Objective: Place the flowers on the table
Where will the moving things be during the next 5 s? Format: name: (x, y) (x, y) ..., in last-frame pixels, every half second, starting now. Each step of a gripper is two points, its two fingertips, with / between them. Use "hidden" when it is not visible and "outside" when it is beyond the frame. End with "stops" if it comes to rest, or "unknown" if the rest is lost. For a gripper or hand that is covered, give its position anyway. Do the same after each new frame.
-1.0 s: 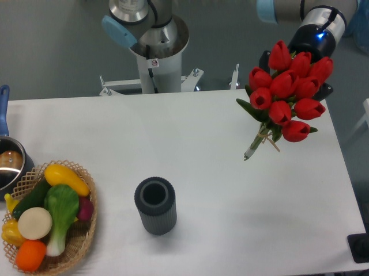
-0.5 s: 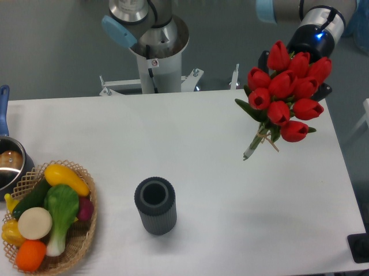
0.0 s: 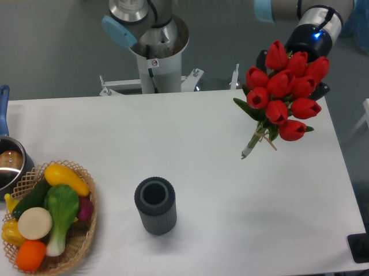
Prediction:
red tulip bouquet: (282, 97) (277, 102) (268, 129) (252, 161) (246, 173) (236, 184) (231, 193) (232, 198) (233, 201) (232, 202) (226, 202)
gripper: (279, 117)/(261, 106) (277, 120)/(259, 111) (279, 132)/(261, 127) (262, 158)/(245, 154) (261, 168)/(246, 165) (246, 176)/(232, 173) (239, 186)/(226, 182) (240, 192)/(228, 188) (242, 197)/(229, 192) (258, 200)/(229, 190) (276, 193)/(242, 185)

